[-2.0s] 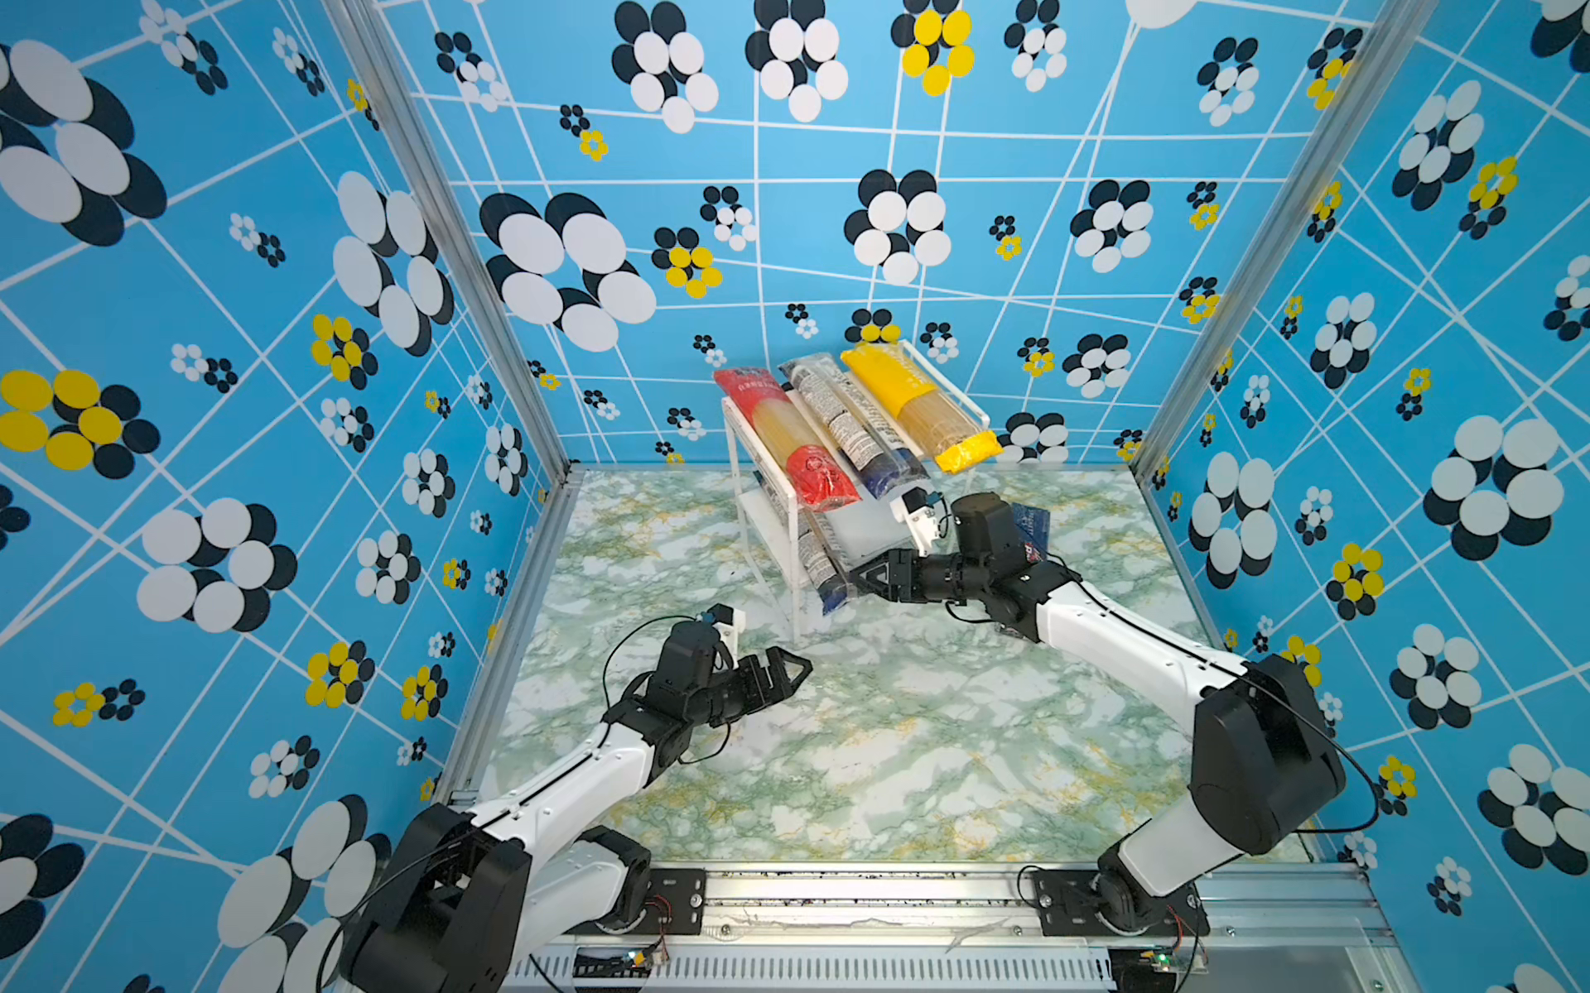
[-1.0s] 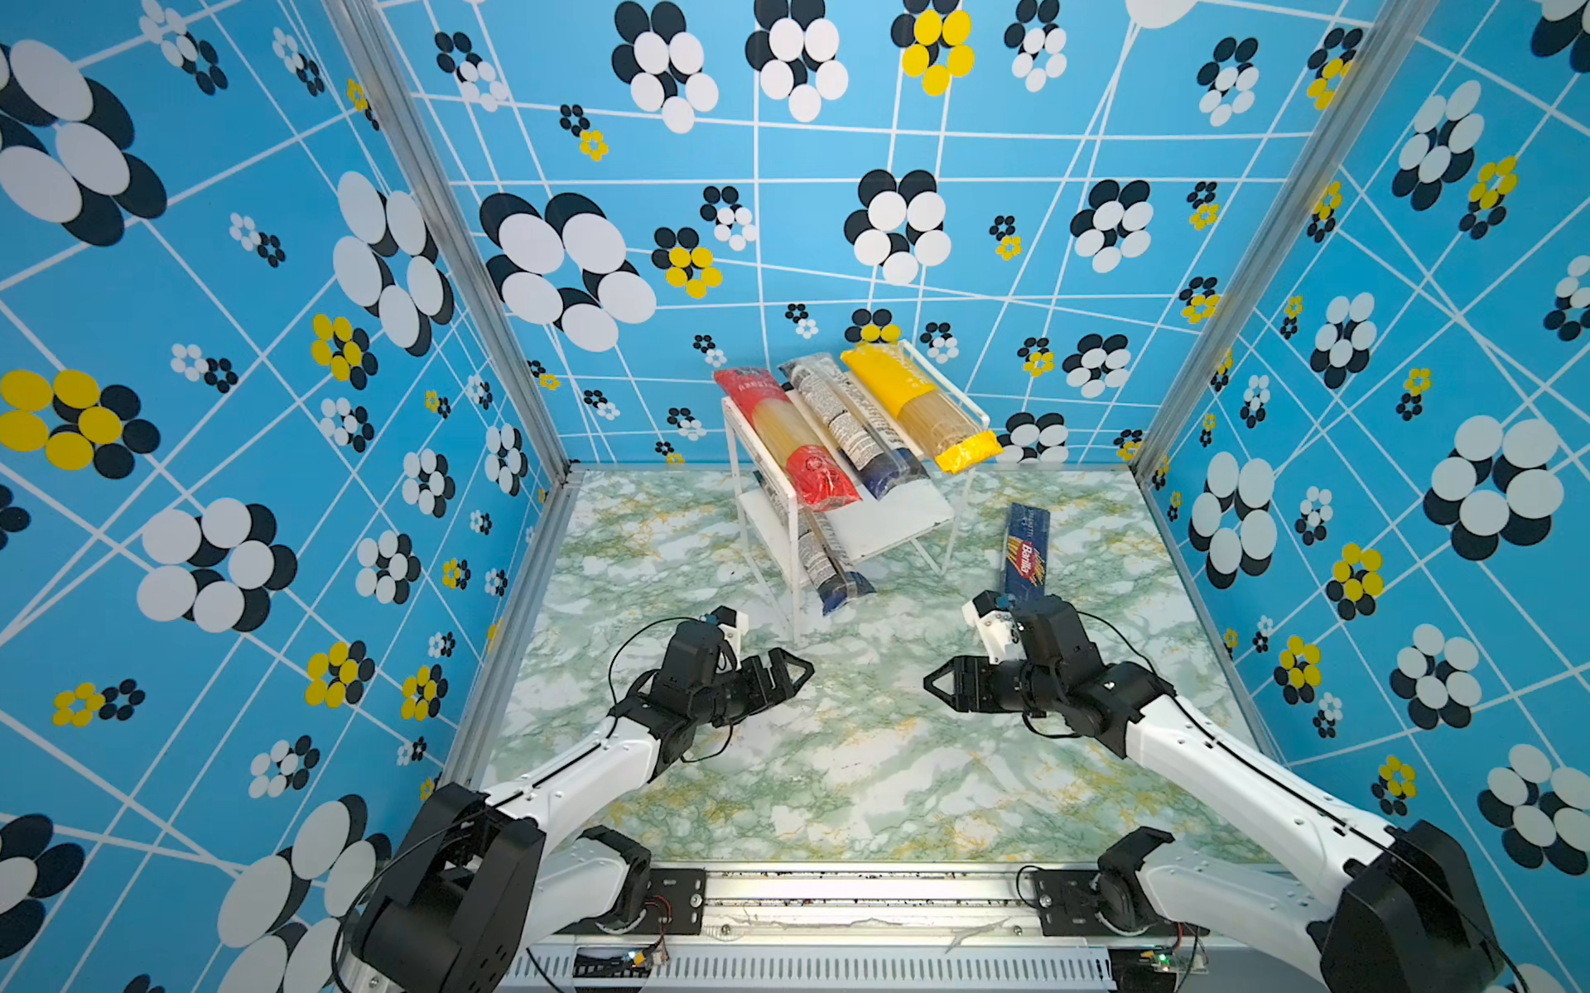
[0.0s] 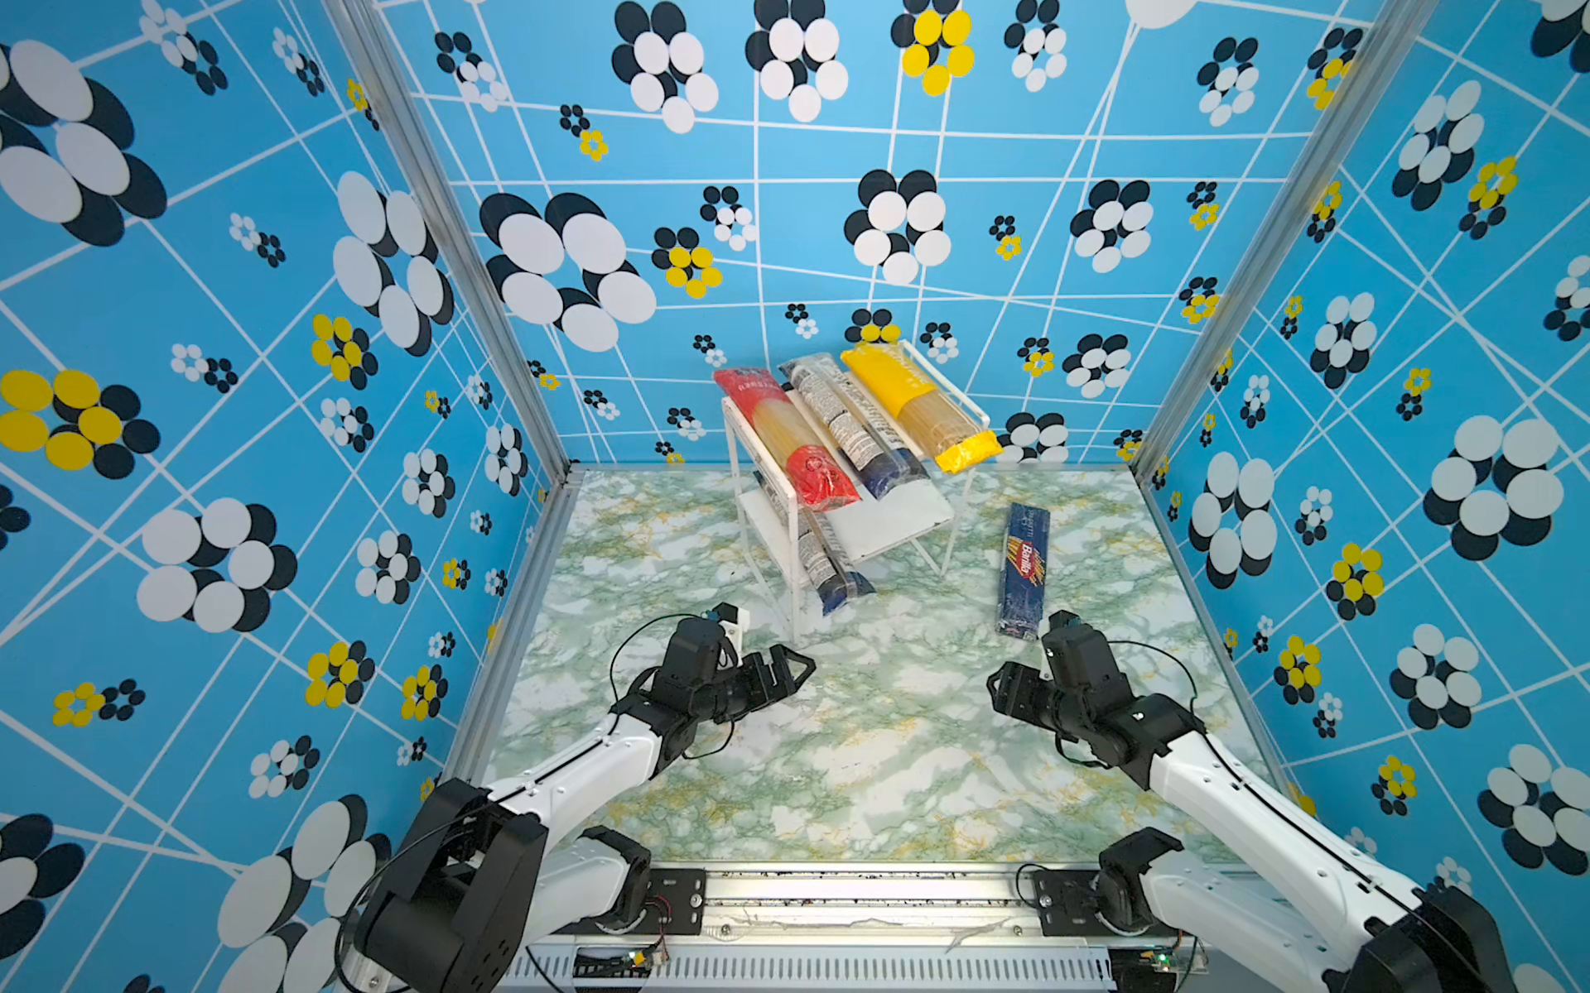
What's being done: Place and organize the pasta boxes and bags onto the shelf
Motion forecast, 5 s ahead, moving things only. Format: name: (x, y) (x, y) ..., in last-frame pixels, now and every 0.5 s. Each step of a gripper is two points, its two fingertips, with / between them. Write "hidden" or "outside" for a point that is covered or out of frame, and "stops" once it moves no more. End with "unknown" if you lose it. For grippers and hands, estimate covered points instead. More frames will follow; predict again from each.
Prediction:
robot's right gripper: (990, 682)/(1031, 695) (1007, 657)/(1047, 677) (1008, 644)/(1048, 664) (1005, 633)/(1046, 654) (995, 614)/(1036, 634) (991, 607)/(1033, 627) (991, 606)/(1033, 624) (999, 607)/(1047, 627) (993, 611)/(1045, 630) (995, 615)/(1035, 629) (1007, 616)/(1023, 622)

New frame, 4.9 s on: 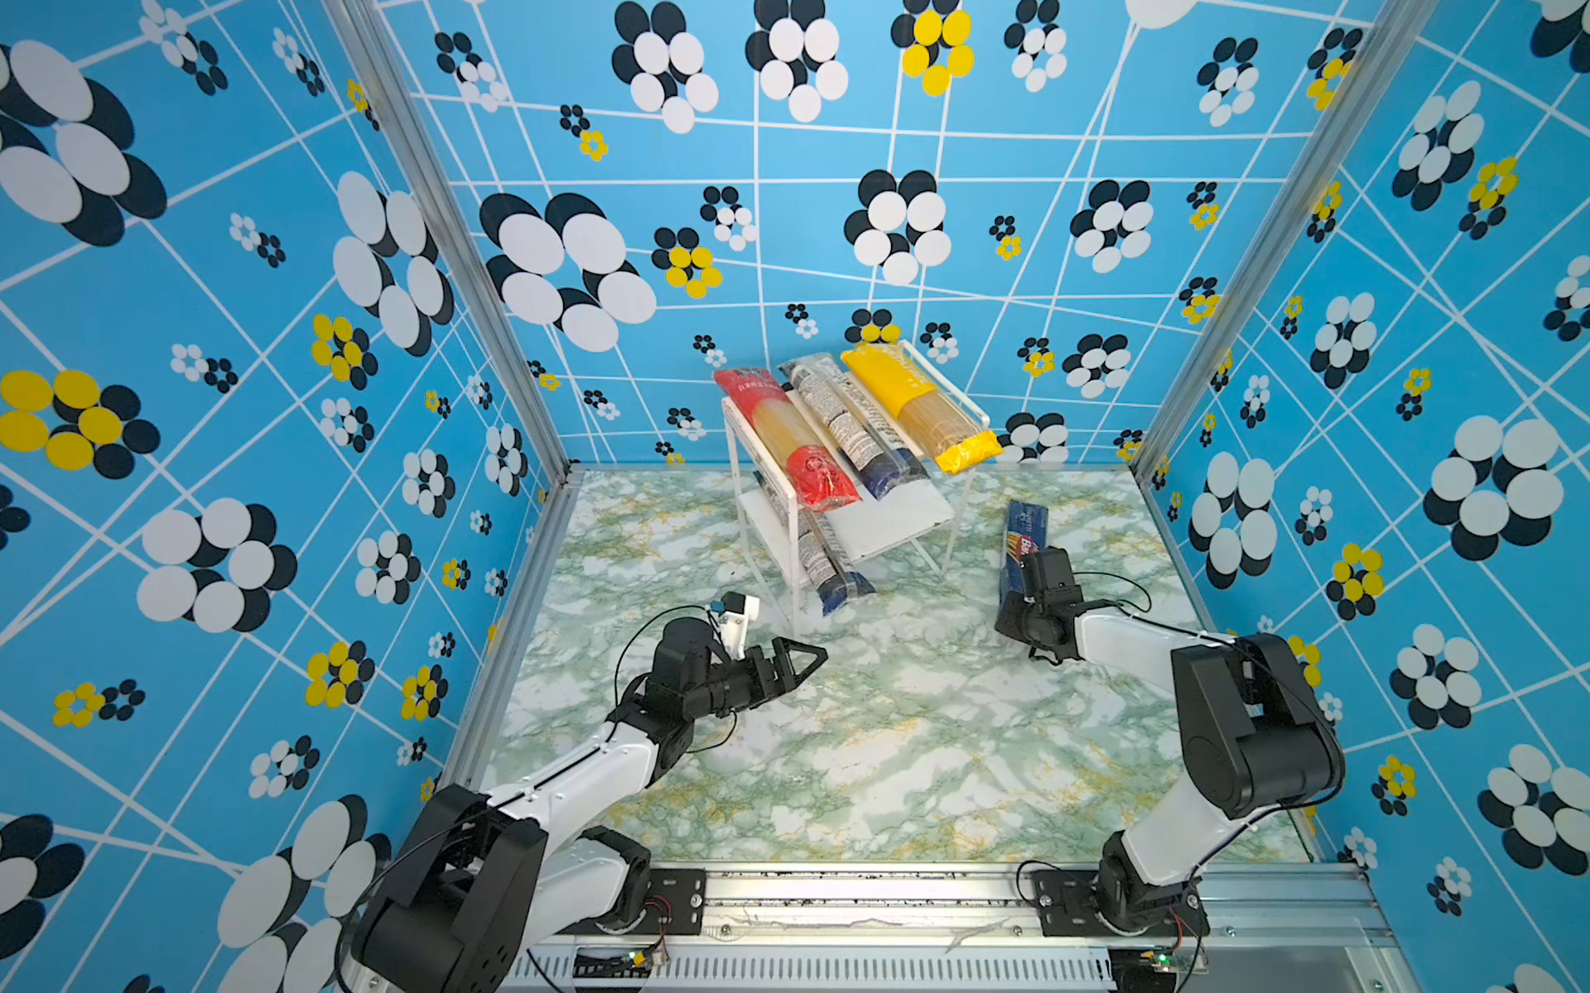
blue Barilla pasta box: (1021, 568) (1020, 581) (1018, 602) (1016, 630) (1009, 650) (989, 658) (978, 657) (967, 653) (953, 650) stops
robot's right gripper: (1007, 617)/(1024, 622) (1006, 623)/(1022, 629) (1015, 659)/(1032, 664) (1023, 687)/(1041, 692) (1029, 710)/(1047, 715) (1014, 711)/(1031, 716) (1011, 700)/(1026, 706) (1002, 701)/(1016, 706) (981, 711)/(995, 716) (970, 717)/(984, 721) (969, 722)/(987, 727)

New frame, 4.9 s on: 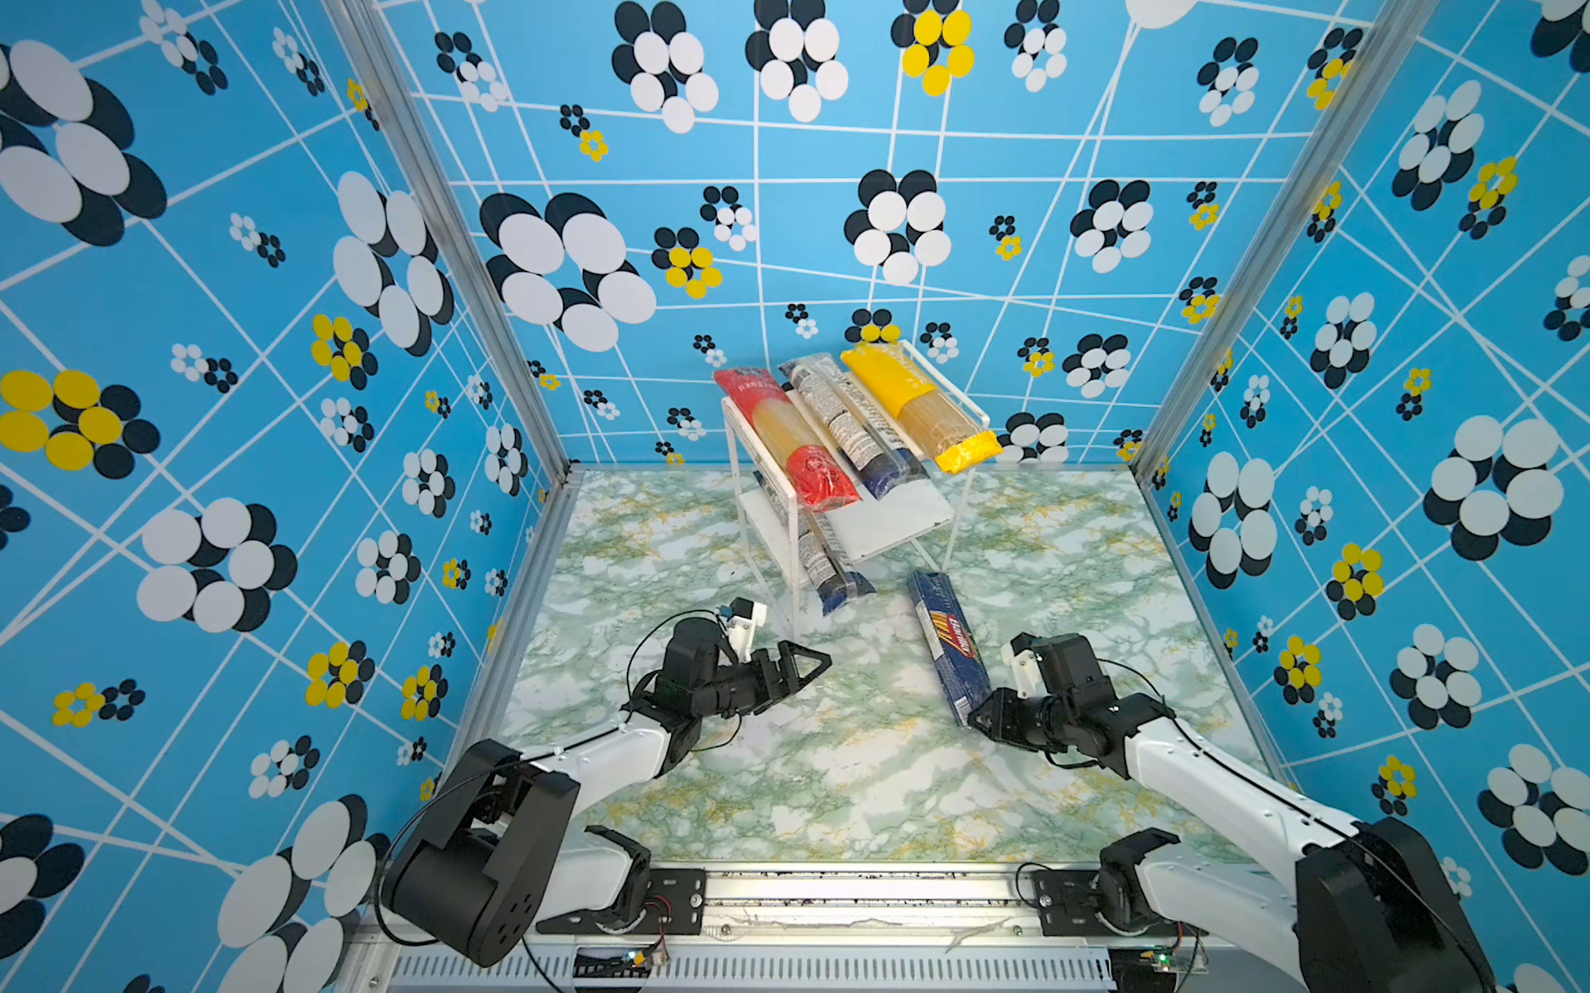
blue Barilla pasta box: (949, 648) (947, 653) (947, 653) (947, 653) (947, 653) (949, 645) (937, 660) (965, 671) (989, 672) (1000, 662) (990, 640)
robot's right gripper: (970, 720)/(985, 724) (968, 719)/(996, 726) (964, 701)/(1006, 709) (944, 695)/(987, 695) (939, 692)/(979, 689) (945, 687)/(966, 687) (936, 700)/(955, 699) (969, 717)/(989, 717) (993, 707)/(1014, 706) (1009, 703)/(1030, 703) (1000, 687)/(1020, 683)

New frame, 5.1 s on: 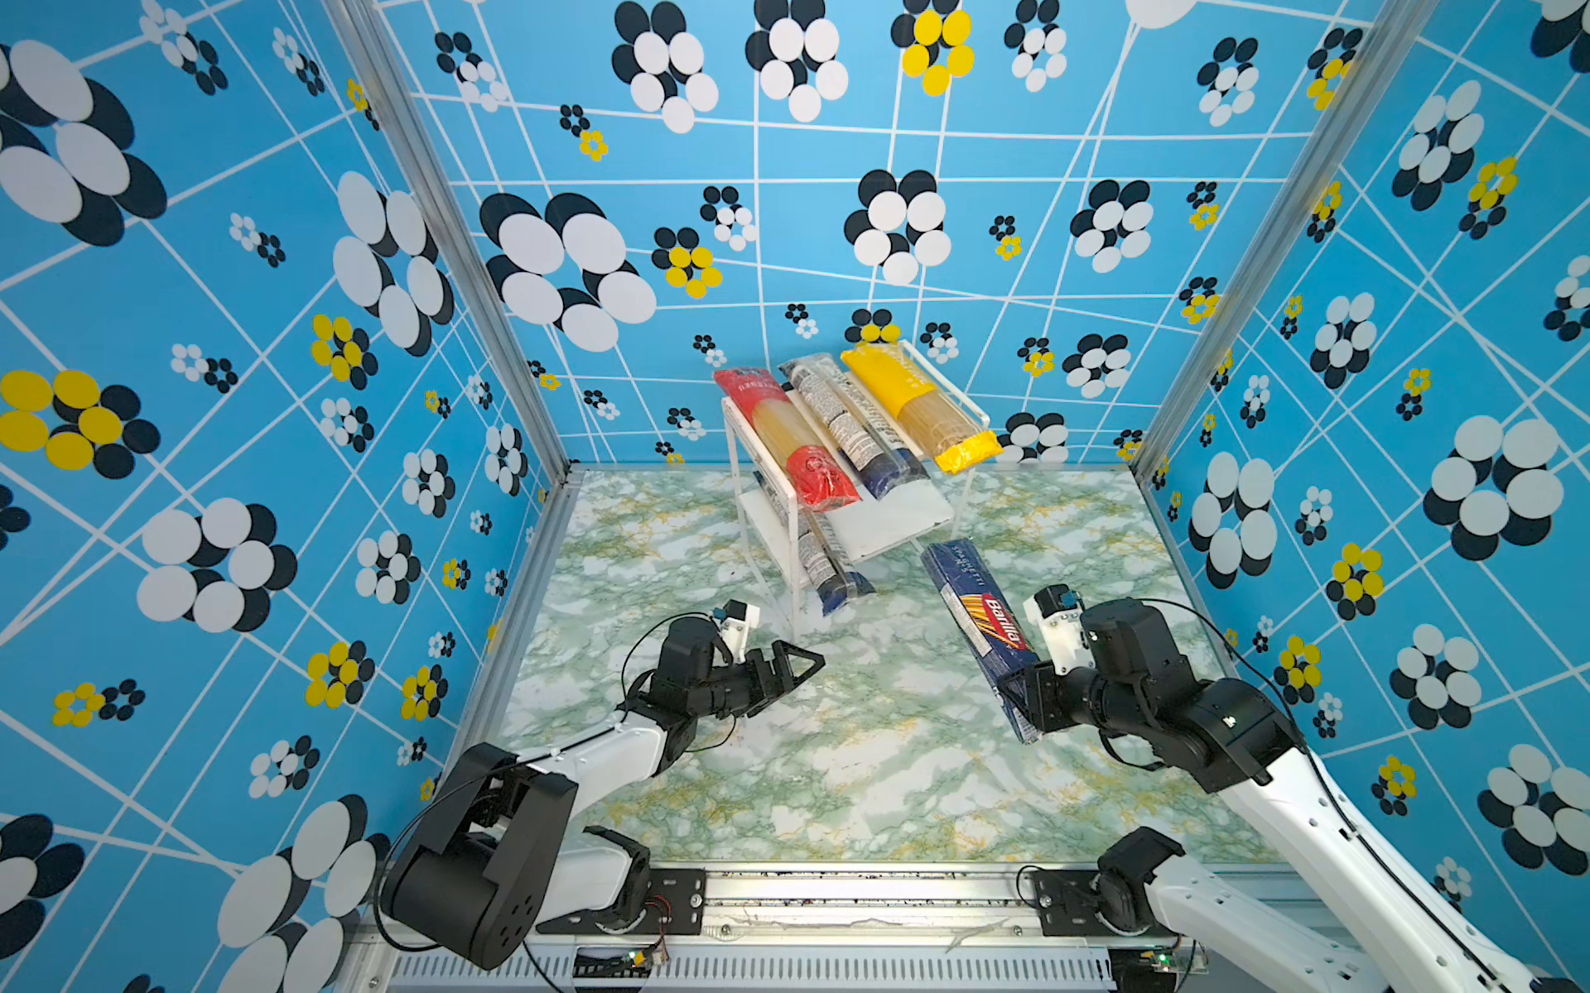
blue Barilla pasta box: (989, 636) (984, 608) (957, 596) (944, 575) (936, 560) (927, 547) (922, 536) (924, 532) (927, 531) (922, 527) (910, 528)
robot's right gripper: (999, 682)/(1019, 678) (1000, 656)/(1020, 648) (979, 645)/(1000, 632) (972, 621)/(992, 608) (956, 604)/(976, 591) (947, 592)/(967, 581) (939, 577)/(960, 566) (943, 576)/(964, 567) (939, 576)/(959, 568) (929, 573)/(949, 565) (921, 571)/(941, 562)

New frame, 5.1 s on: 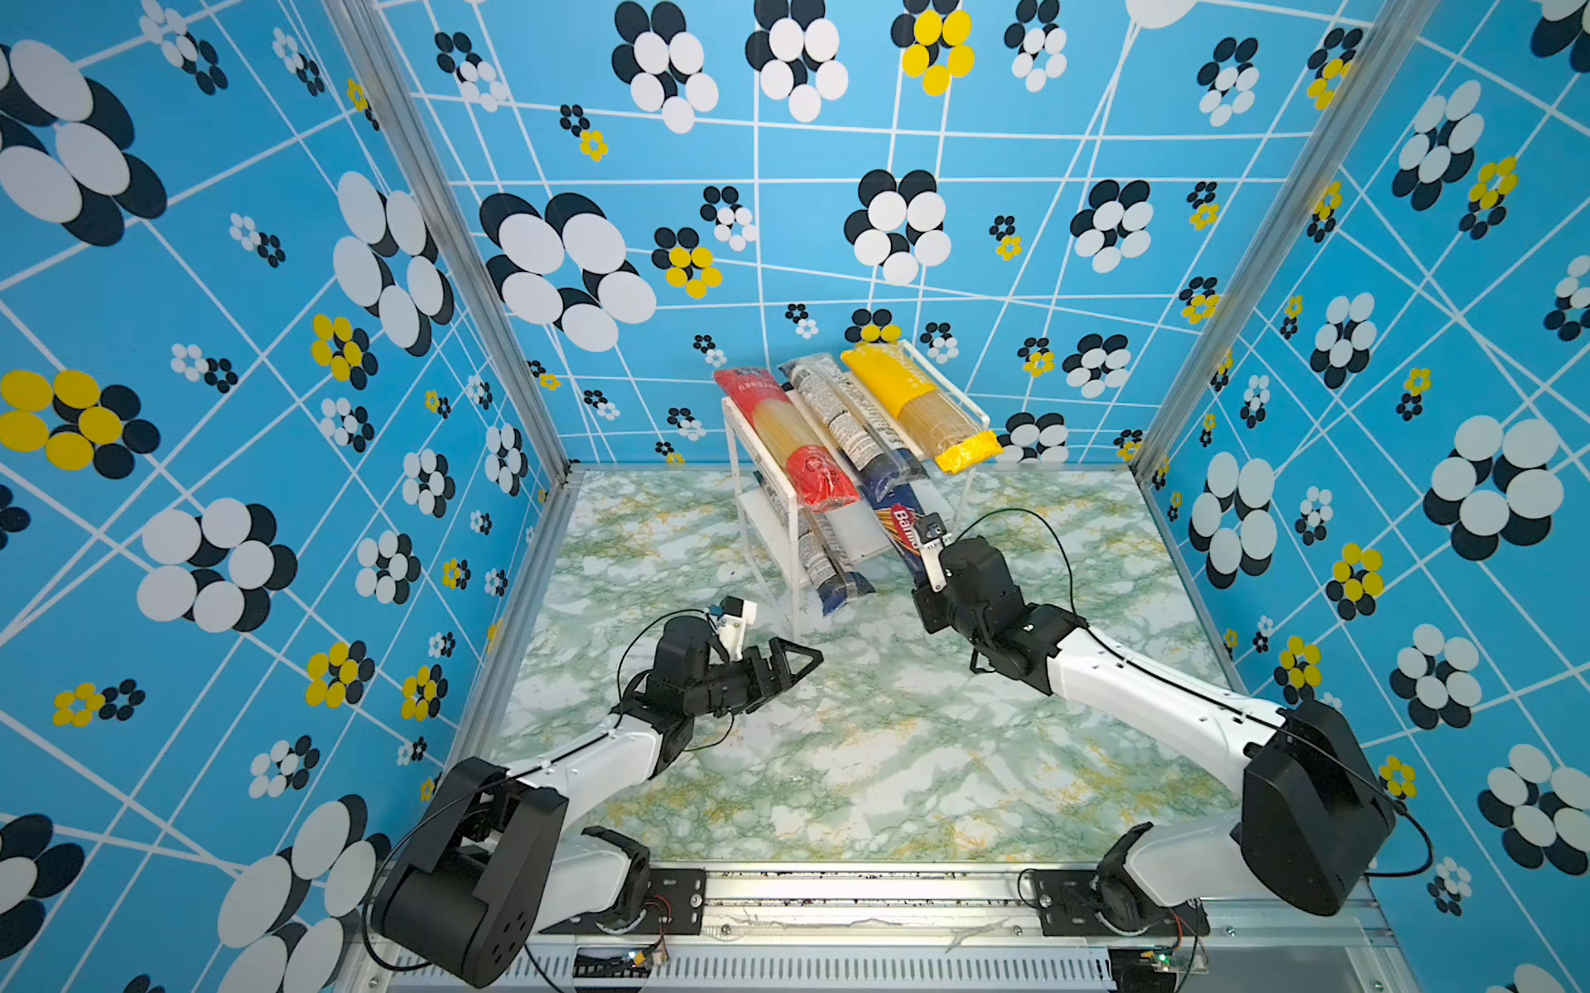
blue Barilla pasta box: (907, 529) (899, 516) (892, 506) (888, 502) stops
robot's right gripper: (918, 575)/(937, 566) (915, 556)/(935, 546) (913, 557)/(931, 546) (913, 546)/(932, 535) (912, 548)/(931, 537) (911, 545)/(929, 534) (908, 543)/(927, 533) stops

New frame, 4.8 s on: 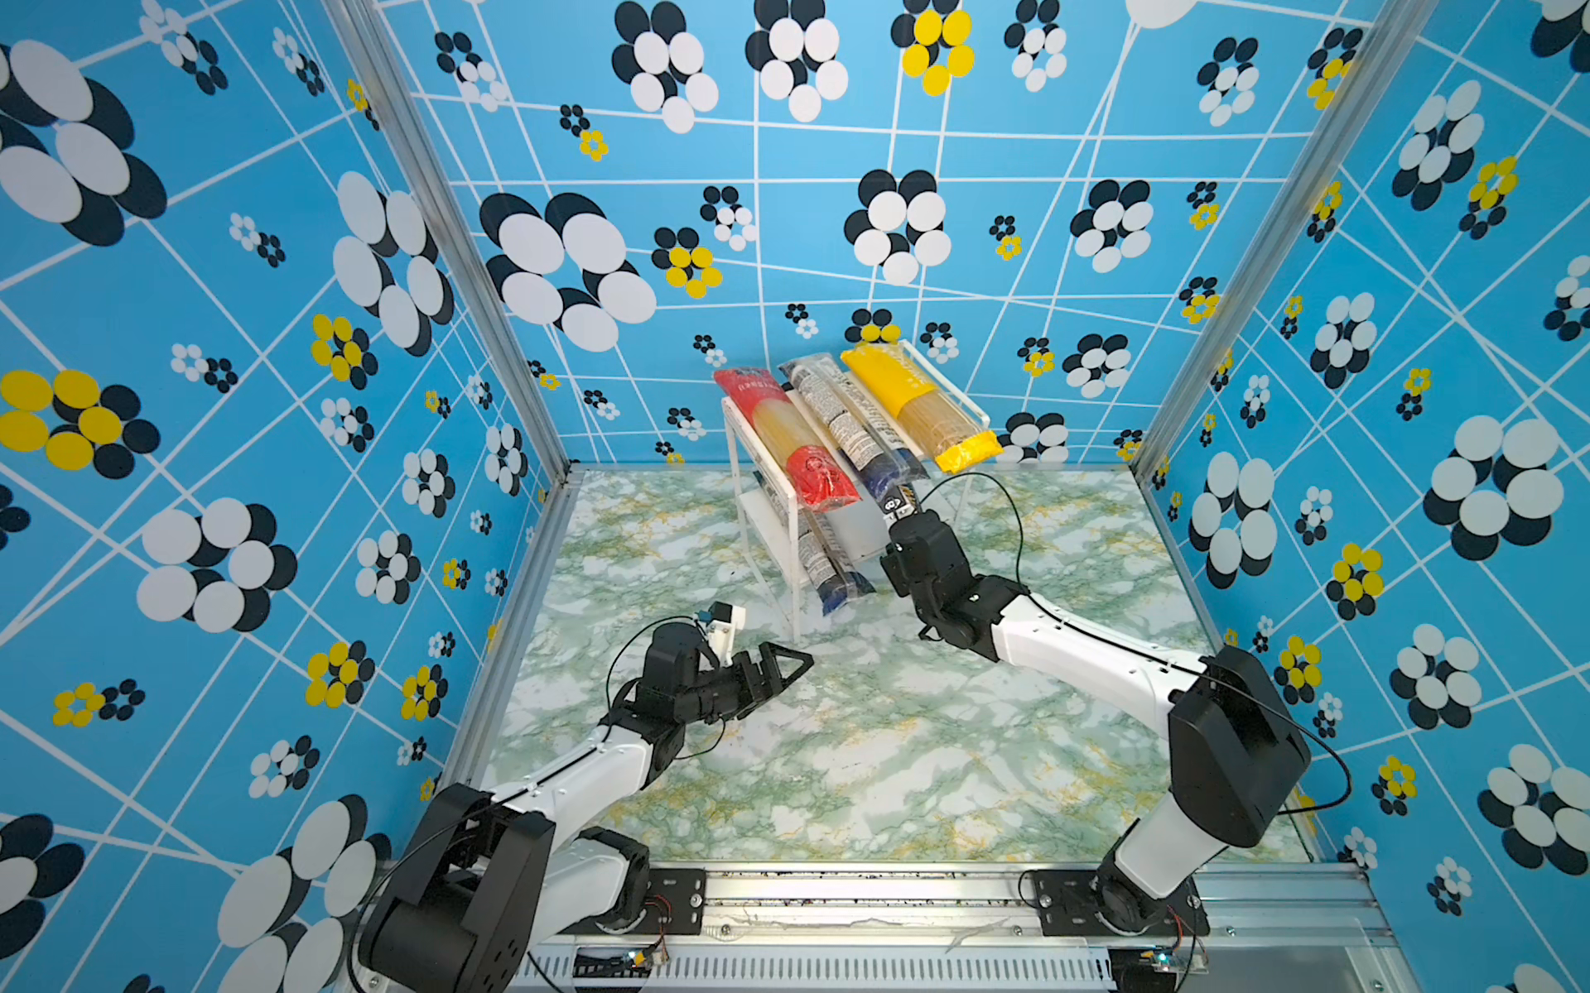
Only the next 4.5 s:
robot's left gripper: (782, 682)/(811, 661) (782, 682)/(811, 661) (781, 681)/(810, 660) (781, 681)/(810, 660) (781, 681)/(810, 660) (781, 681)/(810, 660) (780, 683)/(810, 662) (777, 687)/(809, 666) (766, 675)/(803, 659) (747, 663)/(788, 650)
robot's right gripper: (903, 535)/(923, 526) (900, 535)/(922, 525) (899, 532)/(923, 521) (894, 527)/(919, 514) (892, 523)/(926, 507) (893, 531)/(934, 511) (901, 536)/(946, 514) (914, 590)/(952, 560) (958, 621)/(996, 595) (983, 614)/(1023, 595)

